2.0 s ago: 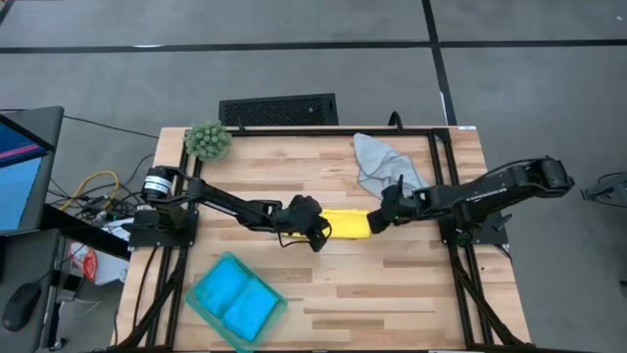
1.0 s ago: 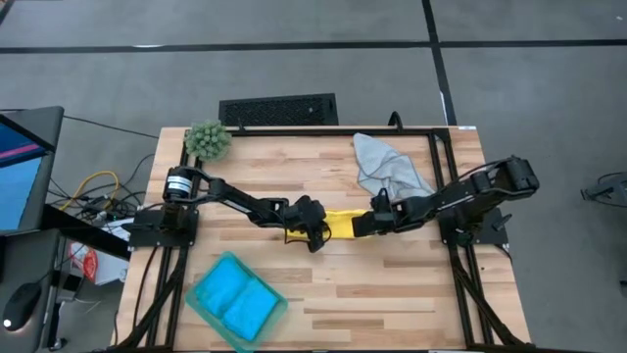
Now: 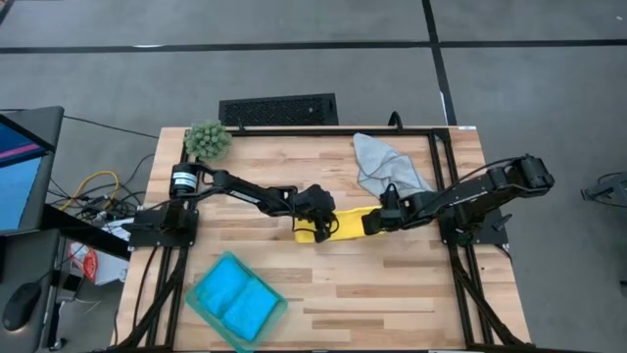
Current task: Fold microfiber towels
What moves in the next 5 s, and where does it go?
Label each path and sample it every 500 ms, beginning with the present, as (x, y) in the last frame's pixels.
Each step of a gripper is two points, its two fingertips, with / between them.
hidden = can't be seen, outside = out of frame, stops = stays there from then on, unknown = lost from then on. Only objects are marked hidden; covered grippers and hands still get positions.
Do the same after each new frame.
yellow microfiber towel: (340, 225) (340, 225) (340, 224) (340, 224) (337, 224) (334, 226) (331, 226) (324, 226) (325, 225) (321, 227) (319, 228)
robot's left gripper: (336, 216)/(337, 219) (339, 218)/(339, 218) (337, 219)/(337, 219) (339, 222)/(339, 222) (326, 211)/(326, 211) (289, 223)/(289, 223) (298, 230)/(298, 230) (302, 231)/(302, 231) (307, 229)/(307, 229) stops
robot's right gripper: (380, 221)/(381, 221) (379, 221)/(379, 221) (378, 221)/(379, 220) (378, 221)/(379, 221) (377, 224)/(378, 223) (370, 223)/(370, 223) (367, 223)/(368, 223) (347, 216)/(347, 216) (342, 216)/(342, 216) (323, 228)/(323, 227) (314, 232)/(314, 232)

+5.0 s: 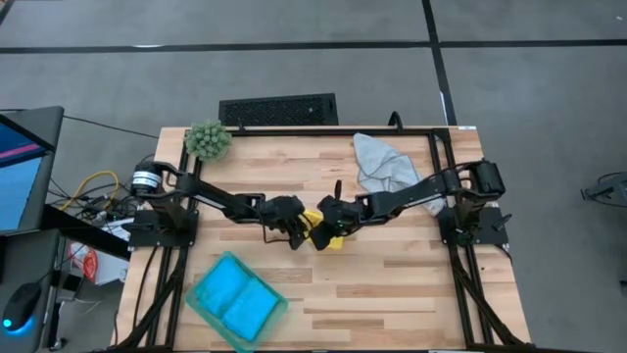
robot's left gripper: (310, 228)/(310, 228) (298, 223)/(298, 223) (304, 228)/(304, 228) (306, 227)/(306, 227) (308, 224)/(308, 224) (300, 211)/(300, 211) (312, 224)/(312, 224) stops
robot's right gripper: (314, 232)/(314, 232) (316, 229)/(316, 228) (318, 227)/(321, 226) (312, 222)/(321, 216) (332, 230)/(339, 225) (327, 240)/(332, 236) (324, 230)/(328, 226) (323, 225)/(327, 221) (321, 222)/(326, 218) (330, 237)/(334, 232) (334, 237)/(337, 231)

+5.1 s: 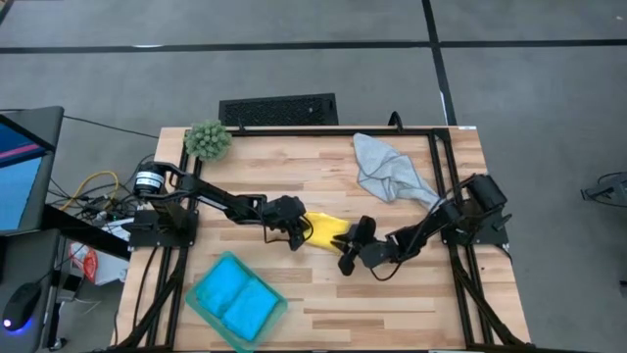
yellow microfiber towel: (325, 231) (322, 231) (322, 231) (320, 230) (317, 229) (318, 229) (318, 229) (321, 229) (320, 229) (314, 225) (312, 227)
robot's left gripper: (310, 226)/(310, 226) (314, 218)/(314, 218) (318, 236)/(318, 236) (313, 235)/(313, 235) (313, 235)/(313, 235) (322, 223)/(322, 223) (317, 218)/(317, 218) (320, 211)/(320, 211) (310, 209)/(310, 209) (309, 207)/(309, 207) (279, 193)/(279, 193)
robot's right gripper: (332, 241)/(335, 236) (327, 244)/(331, 239) (327, 244)/(330, 239) (323, 239)/(326, 233) (323, 230)/(326, 225) (323, 231)/(326, 225) (323, 232)/(326, 227) (334, 222)/(338, 214) (325, 223)/(331, 210) (319, 226)/(323, 216) (319, 225)/(320, 224)

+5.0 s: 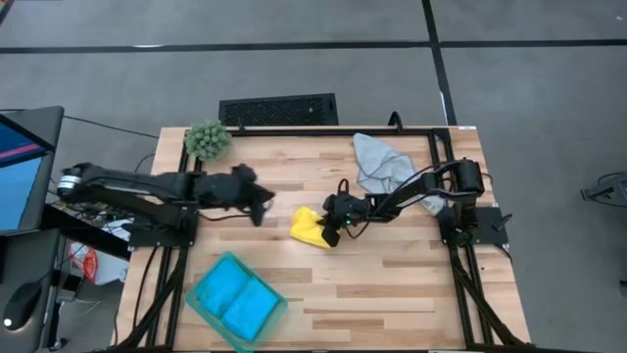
yellow microfiber towel: (312, 227) (309, 214) (309, 206) (293, 222) (272, 246) (244, 280) (242, 280) (243, 278) stops
teal plastic tray: (236, 302) (236, 302) (236, 302) (245, 300) (250, 298) stops
robot's left gripper: (279, 193)/(279, 193) (225, 234)/(225, 234) (208, 263)/(208, 263) (223, 259)/(223, 259) (232, 230)/(232, 230) (217, 204)/(217, 204) (218, 210)/(218, 210) (220, 212)/(220, 212) (222, 206)/(222, 206) (264, 184)/(266, 185) (329, 160)/(334, 166)
robot's right gripper: (319, 225)/(320, 224) (313, 204)/(314, 204) (313, 199)/(313, 198) (306, 208)/(306, 207) (281, 236)/(280, 235) (247, 269)/(246, 268) (242, 273)/(242, 271) (244, 273)/(240, 262) (269, 236)/(265, 223) (347, 145)/(349, 134) (397, 151)/(407, 145)

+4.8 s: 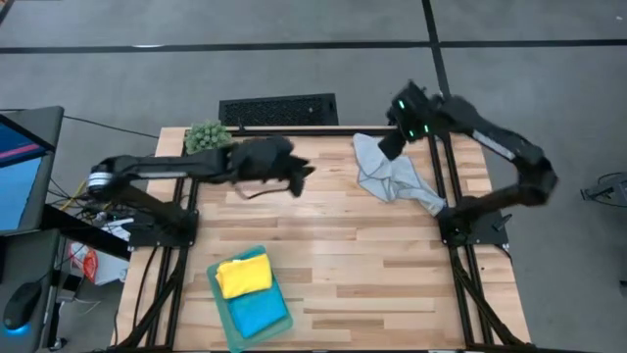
gray microfiber towel: (391, 175) (391, 175) (391, 175) (391, 175) (391, 175) (388, 177) (382, 181) stops
robot's left gripper: (307, 162)/(312, 168) (336, 168)/(339, 172) (330, 155)/(332, 159) (329, 154)/(331, 158) (331, 153)/(334, 159) (341, 161)/(341, 171) (342, 162)/(343, 172) (337, 184)/(336, 195) (347, 193)/(345, 203) (340, 193)/(339, 201) (329, 196)/(329, 196)
robot's right gripper: (387, 142)/(395, 134) (404, 161)/(417, 158) (402, 160)/(415, 157) (402, 163)/(403, 163) (385, 162)/(385, 162) (367, 168)/(367, 168) (355, 162)/(355, 162) (371, 184)/(374, 182) (378, 190)/(380, 188) (379, 199)/(381, 197) (399, 205)/(402, 203)

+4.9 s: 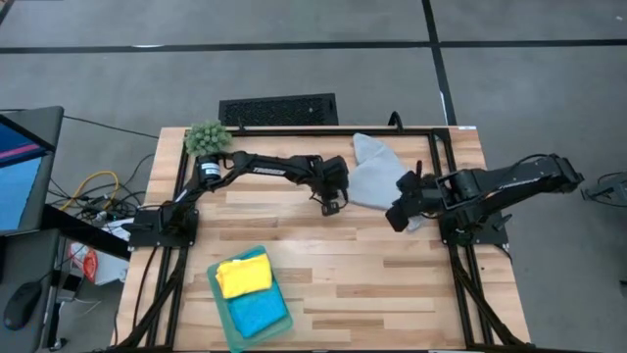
gray microfiber towel: (380, 181) (372, 179) (369, 183) (369, 183) (364, 182) (334, 177) (326, 128) (330, 104) (313, 147) (278, 168) (303, 203)
robot's left gripper: (333, 197)/(333, 197) (329, 172)/(329, 172) (326, 160)/(326, 160) (325, 158)/(325, 158) (324, 160)/(324, 160) (296, 150)/(296, 150) (277, 90)/(277, 90) (272, 83)/(272, 83) (275, 135)/(275, 135) (282, 124)/(282, 124) (305, 179)/(305, 179)
robot's right gripper: (391, 204)/(393, 202) (397, 219)/(402, 216) (392, 234)/(403, 226) (389, 243)/(397, 232) (390, 240)/(391, 239) (392, 197)/(392, 197) (405, 110)/(405, 110) (389, 102)/(389, 102) (390, 135)/(390, 135) (370, 139)/(372, 135) (374, 147)/(377, 139)

